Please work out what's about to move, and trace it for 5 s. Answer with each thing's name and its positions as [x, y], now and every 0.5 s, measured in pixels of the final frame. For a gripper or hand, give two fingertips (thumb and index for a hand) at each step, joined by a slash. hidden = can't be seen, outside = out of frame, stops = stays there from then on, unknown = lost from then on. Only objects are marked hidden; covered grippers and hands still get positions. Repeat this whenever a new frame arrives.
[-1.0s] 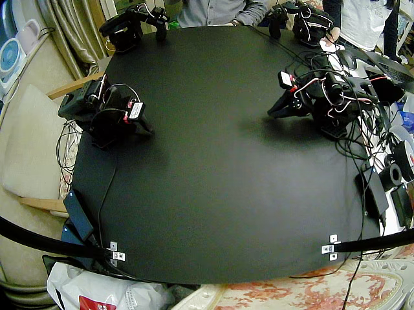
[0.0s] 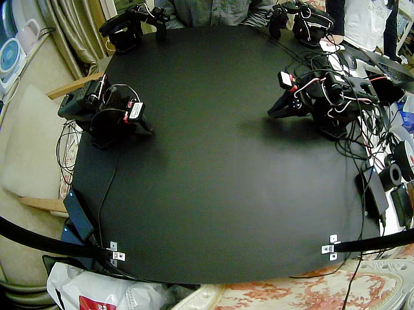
left gripper: [153, 135]/[154, 132] [153, 135]/[154, 132] [153, 135]/[154, 132] [160, 129]/[161, 124] [168, 105]/[167, 99] [158, 71]/[157, 66] [148, 37]/[146, 32] [152, 28]/[150, 23] [144, 18]/[142, 14] [106, 8]/[103, 6] [113, 28]/[111, 24]
right gripper: [269, 117]/[268, 113] [269, 117]/[268, 113] [269, 117]/[268, 113] [263, 110]/[261, 105] [254, 99]/[251, 93] stops
hand on the left: outside outside [161, 6]/[164, 10] [164, 8]/[165, 16] [162, 3]/[171, 2] outside outside outside outside outside outside
hand on the right: outside outside [247, 8]/[264, 13] [270, 11]/[277, 17] [275, 4]/[268, 7] outside outside outside outside outside outside
second person's hand: [329, 37]/[333, 43] [329, 37]/[333, 43] [329, 37]/[333, 43] [329, 37]/[333, 43] outside outside outside outside [207, 8]/[191, 1] outside outside

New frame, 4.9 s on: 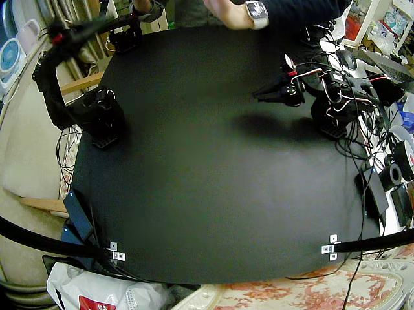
left gripper: [109, 21]/[107, 18] [127, 52]/[127, 46] [162, 105]/[160, 99] [155, 127]/[155, 123] stops
right gripper: [255, 101]/[253, 96] [256, 99]/[253, 94] [258, 101]/[255, 96] [253, 90]/[250, 85] [277, 64]/[275, 58] [300, 37]/[299, 31] [301, 39]/[302, 33] [302, 41]/[304, 35] [302, 51]/[302, 45] [300, 69]/[295, 62] [292, 89]/[288, 84]
second person's hand: outside outside [208, 57]/[204, 62] [249, 64]/[242, 46] [239, 35]/[232, 29] [230, 6]/[221, 12] [244, 25]/[231, 38] [258, 43]/[242, 64] [258, 31]/[246, 49] [259, 7]/[255, 16] [305, 17]/[306, 23]

